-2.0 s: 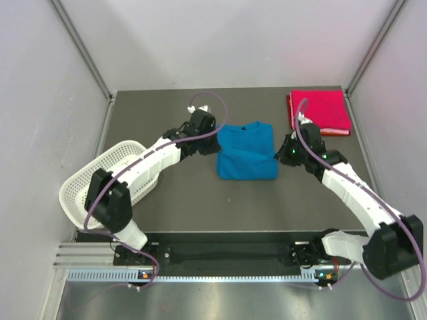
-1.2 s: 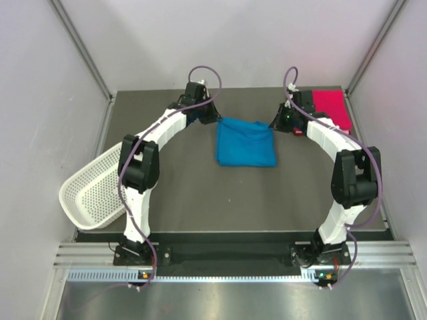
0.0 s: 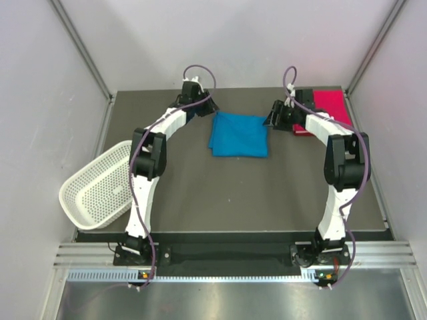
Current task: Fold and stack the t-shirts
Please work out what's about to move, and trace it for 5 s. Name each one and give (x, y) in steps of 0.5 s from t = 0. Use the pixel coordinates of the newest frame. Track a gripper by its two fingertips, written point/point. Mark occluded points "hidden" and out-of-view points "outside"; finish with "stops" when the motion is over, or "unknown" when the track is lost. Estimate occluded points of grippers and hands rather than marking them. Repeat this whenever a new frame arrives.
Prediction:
blue t-shirt: (239, 135) (239, 135) (239, 135) (239, 136) (238, 138) (238, 138) (238, 143) stops
robot's left gripper: (214, 111)/(218, 109) (206, 128)/(213, 126) (208, 142)/(216, 141) (216, 148)/(216, 148) (210, 138)/(217, 137) (211, 145)/(216, 145) (214, 151)/(214, 151) (206, 139)/(210, 137) (220, 129)/(223, 128) (221, 126)/(224, 125) (213, 127)/(217, 126)
robot's right gripper: (263, 125)/(273, 128) (261, 148)/(270, 150) (259, 153)/(267, 155) (262, 157)/(264, 158) (260, 158)/(263, 159) (259, 158)/(262, 159) (256, 163)/(258, 164) (263, 157)/(268, 158) (260, 133)/(262, 133) (262, 132)/(264, 133) (266, 139)/(272, 141)

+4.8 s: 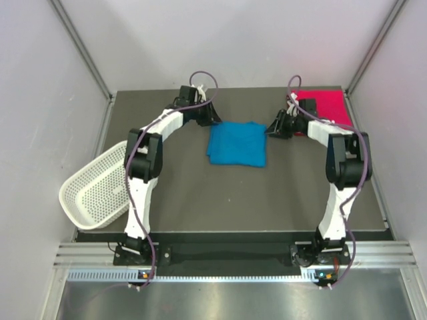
blue t-shirt: (237, 144) (237, 144) (237, 144) (236, 144) (236, 145) (236, 145) (236, 145) (237, 145) (249, 139) (272, 128) (299, 111)
robot's left gripper: (218, 123)/(222, 122) (208, 157)/(214, 155) (211, 164)/(217, 162) (210, 162)/(210, 162) (200, 160)/(205, 160) (201, 144)/(206, 144) (202, 151)/(206, 151) stops
robot's right gripper: (265, 133)/(269, 135) (266, 159)/(274, 161) (260, 164)/(265, 166) (264, 168)/(264, 168) (259, 157)/(272, 160) (255, 137)/(268, 140) (254, 131)/(264, 133) (259, 133)/(259, 133) (269, 118)/(269, 118) (284, 112)/(284, 112) (308, 86)/(308, 86)

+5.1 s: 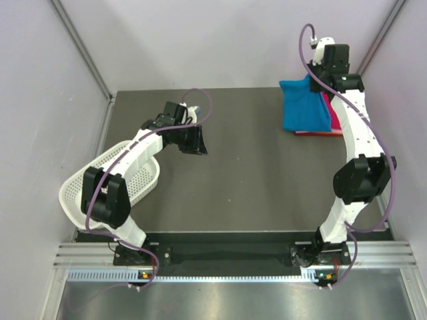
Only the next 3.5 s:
blue t-shirt: (306, 105) (313, 104) (315, 106) (319, 102) stops
robot's left gripper: (203, 153)/(207, 153) (202, 153)/(207, 153) (202, 153)/(206, 153) (202, 155)/(206, 154) (202, 156)/(206, 155) (205, 152)/(209, 152) (198, 128)/(204, 129) (184, 149)/(202, 150)
robot's right gripper: (313, 84)/(313, 84) (330, 83)/(330, 83) (336, 85)/(336, 85) (338, 81)/(338, 81) (337, 80)/(350, 81) (338, 93)/(340, 93) (310, 82)/(330, 87) (270, 155)/(291, 158)

